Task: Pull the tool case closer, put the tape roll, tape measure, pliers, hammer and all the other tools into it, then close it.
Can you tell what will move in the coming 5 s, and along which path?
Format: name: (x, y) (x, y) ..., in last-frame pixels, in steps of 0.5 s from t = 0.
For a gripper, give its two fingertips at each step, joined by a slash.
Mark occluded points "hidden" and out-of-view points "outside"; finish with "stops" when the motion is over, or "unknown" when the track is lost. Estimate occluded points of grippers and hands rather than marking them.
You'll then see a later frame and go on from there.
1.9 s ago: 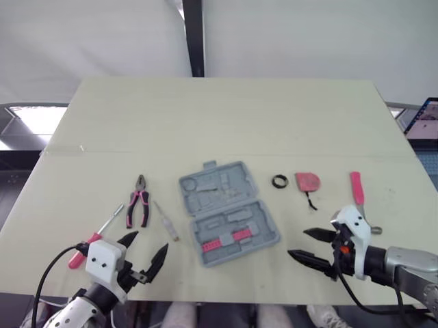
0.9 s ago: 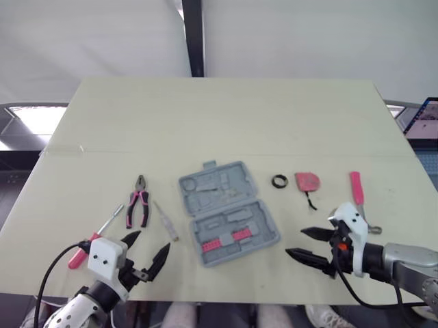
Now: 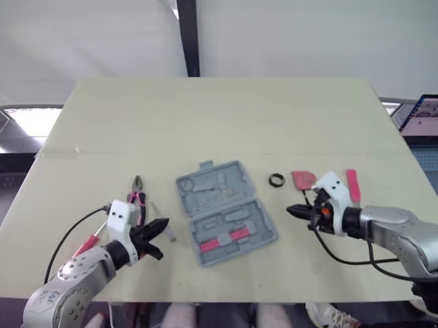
grey tool case: (225, 213) (223, 213) (221, 213) (221, 214) (225, 222) (229, 232) (234, 241) (240, 247) (242, 248) (242, 248) (242, 252)
left gripper: (168, 218)/(169, 220) (173, 216)/(173, 218) (179, 219)/(179, 221) (184, 222)/(184, 224) (188, 226)/(188, 228) (192, 231)/(192, 233) (196, 237)/(196, 239) (200, 243)/(200, 245) (200, 246)/(200, 248) stops
right gripper: (287, 208)/(286, 210) (272, 201)/(272, 203) (261, 198)/(261, 200) (253, 195)/(253, 197) (255, 204)/(255, 206) (260, 215)/(260, 217) (266, 229)/(266, 231) (273, 241)/(273, 243) (278, 236)/(278, 238) (277, 235)/(277, 237) (276, 241)/(276, 243)

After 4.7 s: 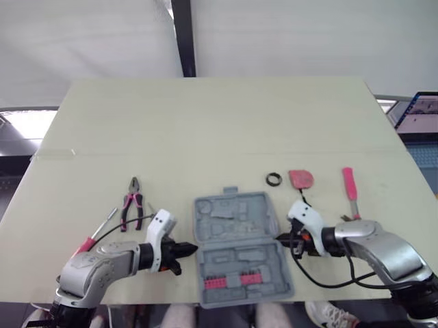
grey tool case: (242, 249) (242, 254) (242, 260) (242, 264) (242, 266) (242, 266) (243, 267) stops
left gripper: (198, 246)/(198, 248) (200, 249)/(200, 251) (201, 252)/(201, 254) (201, 255)/(201, 257) (201, 256)/(201, 258) (185, 242)/(185, 244) (163, 236)/(163, 238) (146, 257)/(147, 259) (146, 256)/(152, 267) (157, 241)/(170, 267) (165, 228)/(185, 265)
right gripper: (275, 237)/(275, 239) (276, 243)/(276, 245) (277, 250)/(277, 252) (277, 254)/(277, 256) (277, 256)/(277, 258) (287, 246)/(287, 248) (299, 238)/(299, 240) (305, 247)/(305, 249) (311, 244)/(306, 252) (316, 235)/(305, 251) (317, 223)/(300, 246)

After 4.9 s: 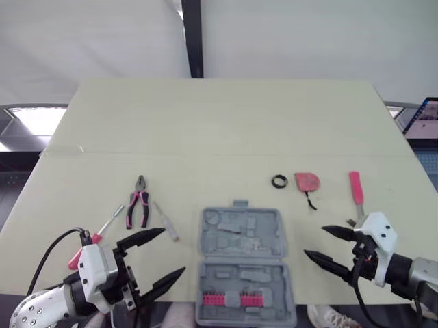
black tape roll: (280, 181) (278, 181) (276, 180) (275, 180) (273, 181) (275, 176) (258, 183) (227, 201) (203, 215) stops
pink tape measure: (308, 182) hidden hidden hidden hidden hidden hidden hidden (298, 178) stops
left gripper: (166, 229)/(185, 266) (164, 226)/(185, 261) (163, 223)/(184, 255) (162, 220)/(184, 251) (163, 220)/(186, 251) (156, 220)/(180, 248) (146, 224)/(171, 251) (136, 233)/(161, 258) (130, 239)/(155, 264) (136, 234)/(161, 261) (138, 234)/(164, 260)
right gripper: (321, 227)/(303, 250) (303, 209)/(289, 231) (284, 192)/(275, 213) (270, 178)/(264, 196) (269, 181)/(265, 188) (270, 178)/(268, 182) (253, 186)/(252, 190) (223, 202)/(222, 207) (199, 216)/(198, 220) stops

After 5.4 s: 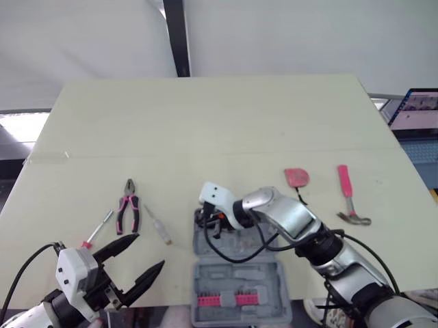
black tape roll: (203, 217) (203, 217) (204, 218) (204, 218) (204, 218) (205, 218) (208, 218) stops
pink tape measure: (297, 178) (297, 178) (297, 178) (297, 178) (297, 178) (298, 178) (301, 179) (305, 180) stops
left gripper: (140, 234)/(165, 260) (142, 232)/(167, 258) (144, 231)/(170, 258) (145, 231)/(171, 258) (145, 233)/(170, 259) (144, 233)/(170, 260) (145, 231)/(170, 258) (146, 237)/(168, 267) (148, 243)/(167, 275) (153, 242)/(171, 275) (160, 235)/(178, 270)
right gripper: (198, 218)/(197, 223) (198, 218)/(197, 224) (197, 217)/(196, 223) (195, 215)/(194, 220) (195, 215)/(195, 219) (198, 210)/(197, 215) (216, 196)/(213, 205) (264, 211)/(255, 224) (312, 225)/(298, 243) (326, 224)/(311, 241) (316, 212)/(304, 224)

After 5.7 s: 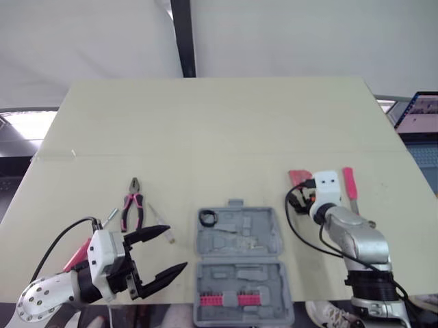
pink tape measure: (301, 180) (307, 201) (312, 222) (318, 243) (317, 253) stops
left gripper: (170, 227)/(188, 262) (173, 229)/(190, 265) (176, 231)/(193, 268) (179, 233)/(195, 271) (184, 248)/(195, 293) (184, 256)/(193, 303) (181, 260)/(190, 306) (182, 260)/(191, 306) (181, 256)/(190, 302) stops
right gripper: (303, 195)/(294, 200) (309, 215)/(301, 221) (315, 236)/(308, 241) (320, 256)/(315, 262) (322, 268)/(317, 273) (326, 272)/(315, 280) (331, 272)/(311, 284) (347, 267)/(329, 287) (327, 235)/(331, 268) (317, 237)/(331, 270) (311, 238)/(325, 271)

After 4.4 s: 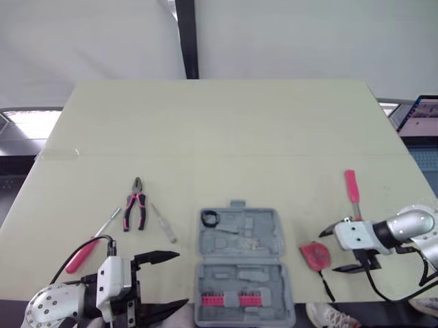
pink tape measure: (315, 256) (315, 256) (314, 254) (311, 248) (308, 242) (285, 231) (269, 222) (266, 220) (264, 220) stops
left gripper: (180, 254)/(190, 299) (181, 254)/(191, 299) (181, 253)/(190, 298) (178, 251)/(188, 296) (176, 249)/(185, 293) (175, 247)/(184, 290) (174, 247)/(184, 290) (174, 248)/(185, 290) (174, 249)/(185, 291) stops
right gripper: (318, 236)/(332, 270) (312, 238)/(326, 271) (307, 237)/(320, 269) (305, 233)/(315, 263) (302, 229)/(310, 257) (280, 220)/(287, 245) (264, 212)/(270, 236) (260, 209)/(267, 232) (259, 209)/(266, 232) (258, 205)/(265, 232) (260, 207)/(262, 225)

